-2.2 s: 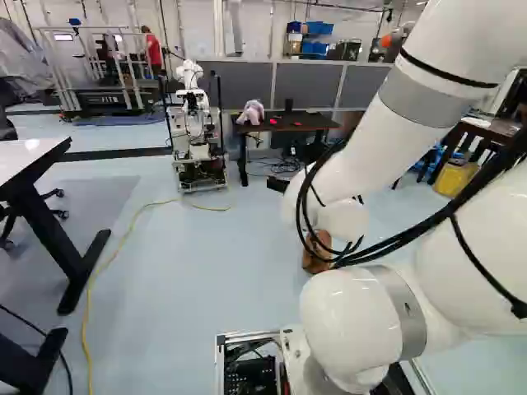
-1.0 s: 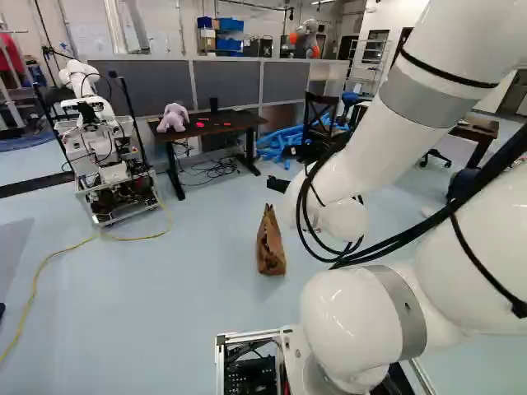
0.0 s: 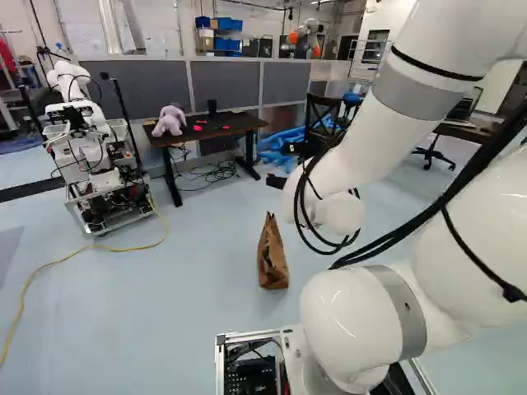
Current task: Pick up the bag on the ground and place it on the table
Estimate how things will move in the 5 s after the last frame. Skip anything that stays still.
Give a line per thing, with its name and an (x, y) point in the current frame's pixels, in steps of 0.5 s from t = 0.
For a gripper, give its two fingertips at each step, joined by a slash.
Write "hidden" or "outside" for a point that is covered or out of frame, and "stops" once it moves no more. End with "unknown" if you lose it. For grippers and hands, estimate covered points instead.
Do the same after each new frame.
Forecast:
robot's right gripper: (272, 175)/(307, 174) (271, 170)/(305, 169) (272, 175)/(303, 175) (272, 182)/(302, 182) (270, 190)/(298, 191) (268, 200)/(295, 200) (267, 208)/(293, 209) (263, 215)/(288, 217) (256, 221)/(280, 223) (249, 229)/(273, 231) (249, 235)/(273, 237)

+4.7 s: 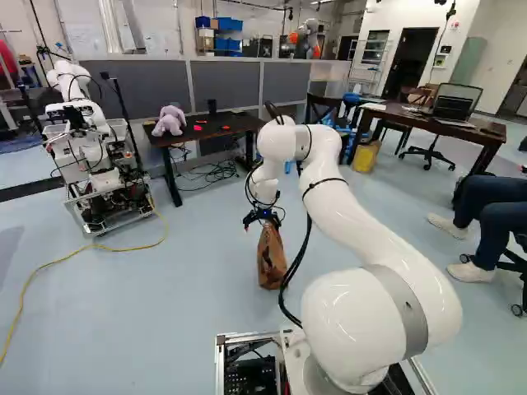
brown paper bag: (273, 254) (273, 254) (273, 254) (273, 254) (272, 255) (271, 256) (269, 258) (262, 259) (257, 261) (254, 265) (254, 272)
robot's right gripper: (248, 232)/(273, 234) (250, 238)/(274, 240) (254, 244)/(278, 247) (256, 249)/(280, 252) (256, 251)/(280, 254) (265, 255)/(270, 255) (267, 254)/(268, 254) (264, 255)/(265, 256) (259, 255)/(260, 255) (255, 258)/(256, 258) (255, 263)/(256, 263)

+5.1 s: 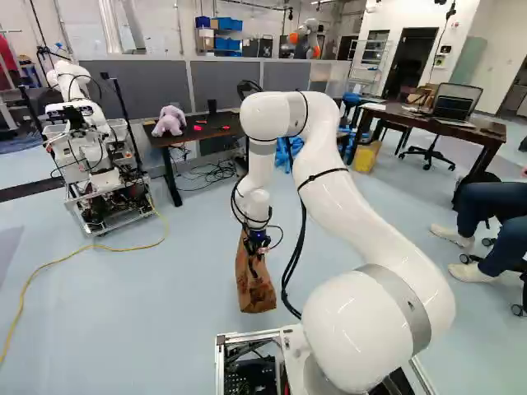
brown paper bag: (254, 273) (256, 279) (259, 281) (262, 277) (262, 273) (267, 268) (273, 263) (276, 249) (275, 235) (273, 231) (270, 228)
robot's right gripper: (255, 264)/(257, 264) (257, 270)/(258, 270) (260, 272)/(261, 272) (264, 270)/(265, 270) (265, 266)/(266, 265) (269, 265)/(271, 264) (277, 258)/(278, 258) (282, 243)/(283, 243) (281, 230)/(283, 230) (279, 224)/(281, 224) (276, 218)/(278, 218)

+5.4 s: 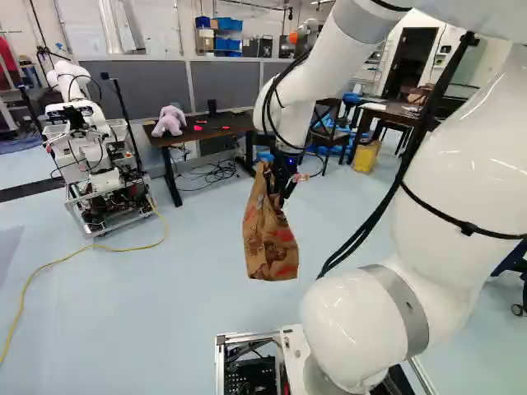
brown paper bag: (268, 225) (270, 219) (272, 212) (275, 207) (280, 202) stops
robot's right gripper: (273, 214)/(275, 214) (271, 207)/(273, 207) (273, 199)/(275, 199) (281, 189)/(283, 189) (285, 184)/(287, 185) stops

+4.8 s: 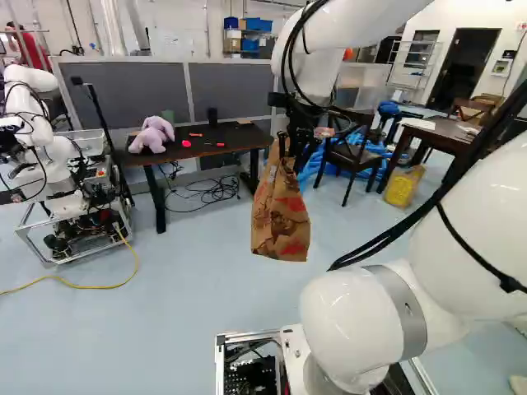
brown paper bag: (280, 203) (279, 203) (279, 203) (279, 203) (280, 203) (279, 204) (280, 203) (280, 203) (280, 198) (280, 187) (282, 175)
robot's right gripper: (285, 184)/(287, 184) (285, 184)/(287, 184) (285, 184)/(287, 184) (285, 184)/(287, 184) (285, 184)/(287, 184) (285, 184)/(287, 184) (285, 184)/(287, 184) (285, 184)/(287, 184) (285, 180)/(287, 180) (287, 169)/(288, 169) (290, 157)/(292, 157)

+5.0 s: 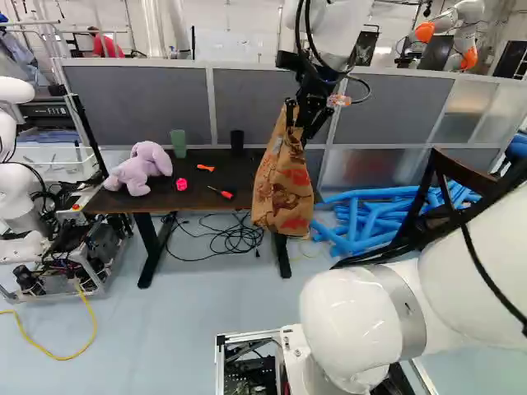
brown paper bag: (282, 175) (283, 168) (283, 168) (283, 168) (284, 168) (285, 169) (287, 167) (292, 162) (291, 160) (289, 157) (288, 155)
robot's right gripper: (290, 157)/(292, 157) (291, 149)/(293, 149) (291, 149)/(293, 149) (291, 149)/(293, 149) (291, 149)/(293, 149) (291, 149)/(293, 149) (294, 147)/(296, 147) (298, 144)/(300, 144) (300, 142)/(302, 142) (295, 139)/(297, 139) (290, 137)/(292, 137)

